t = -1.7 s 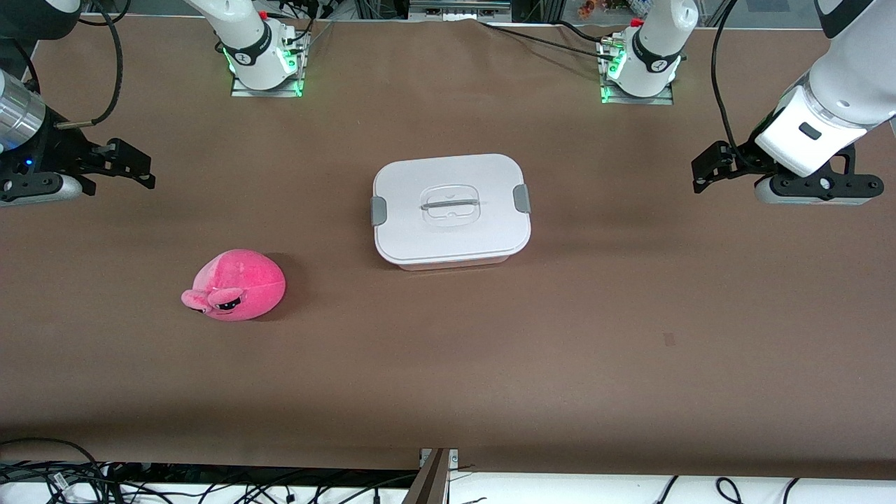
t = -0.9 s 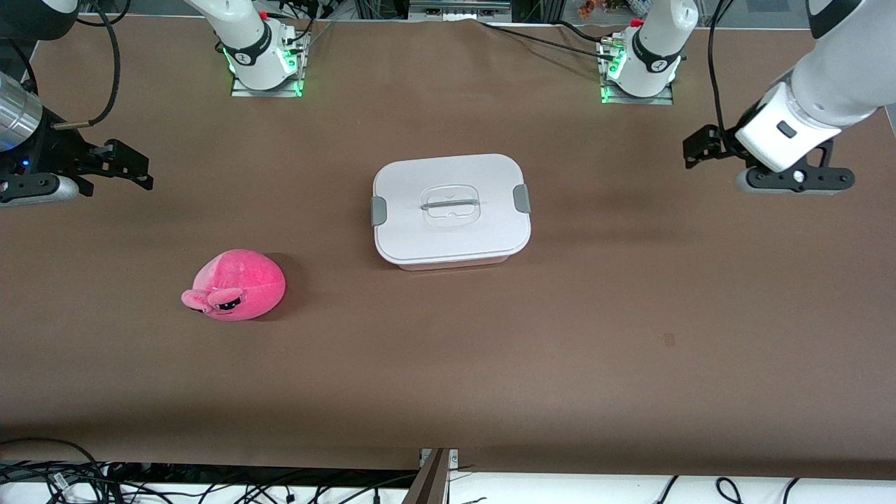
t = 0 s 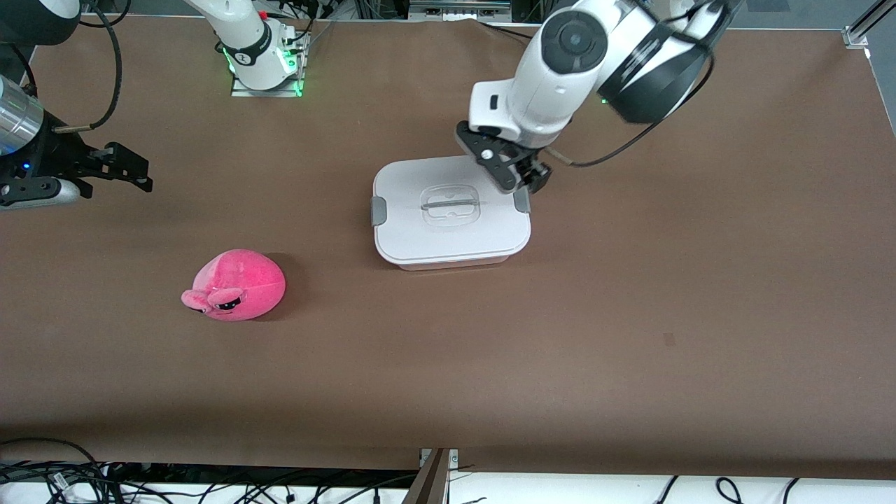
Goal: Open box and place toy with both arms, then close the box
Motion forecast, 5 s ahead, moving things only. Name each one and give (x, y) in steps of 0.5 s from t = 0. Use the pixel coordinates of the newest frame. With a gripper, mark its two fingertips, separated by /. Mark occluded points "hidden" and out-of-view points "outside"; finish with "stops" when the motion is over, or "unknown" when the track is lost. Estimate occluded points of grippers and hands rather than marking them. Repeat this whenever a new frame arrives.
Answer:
white box lid with grey clips: (451, 209) (451, 209) (451, 209) (451, 201) (472, 189) (576, 178) (656, 188) (715, 207) stops
pink plush toy: (237, 286) (237, 286) (237, 286) (238, 286) (240, 286) (240, 286) (287, 260) (355, 223) (404, 202) (415, 217) (430, 223)
robot's left gripper: (492, 147)/(524, 182) (451, 187)/(464, 226) (449, 198)/(452, 215) (450, 200)/(450, 203) (455, 175)/(454, 178) (551, 158)/(551, 161) (704, 197)/(704, 201) (721, 204)/(721, 207) stops
robot's right gripper: (93, 193)/(148, 187) (110, 197)/(163, 191) (182, 274)/(224, 269) (205, 285)/(229, 282) (215, 284)/(219, 283) (208, 284)/(211, 283) (260, 264)/(262, 262) (352, 206)/(354, 203) (403, 183)/(403, 180) (418, 207)/(419, 204) (431, 238)/(433, 226)

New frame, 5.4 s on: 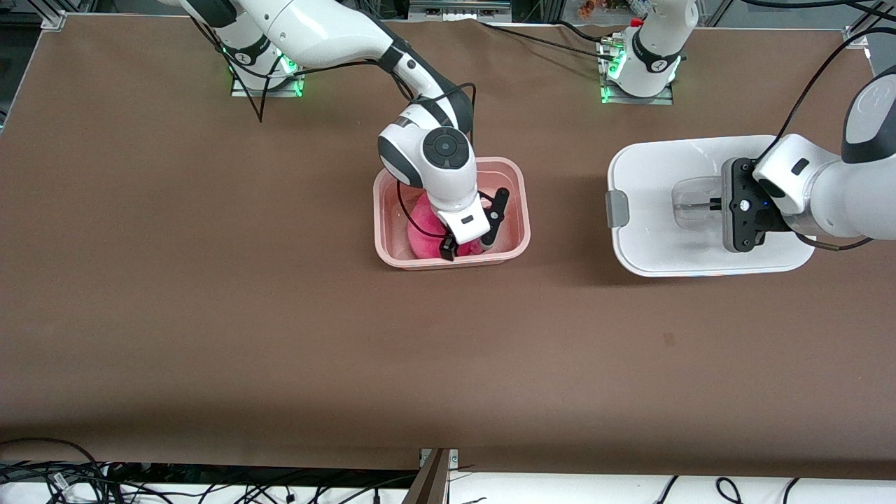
white box lid with grey clips: (711, 207) (710, 207) (677, 212) (528, 212) (458, 206) (449, 202) stops
robot's left gripper: (717, 203)/(717, 207) (717, 203)/(717, 207) (688, 206)/(688, 210) (532, 207)/(532, 210) (454, 197)/(454, 200) (446, 195)/(446, 198) (448, 200)/(448, 203) (449, 202)/(450, 205) (449, 206)/(450, 209) (468, 181)/(480, 210) (623, 196)/(663, 234)
robot's right gripper: (453, 255)/(464, 226) (442, 247)/(459, 211) (321, 255)/(357, 217) (181, 229)/(232, 200) (112, 193)/(165, 175) (113, 199)/(167, 185) (104, 198)/(159, 185) (96, 197)/(152, 185) (88, 197)/(144, 186) (83, 197)/(140, 186) (80, 197)/(138, 186)

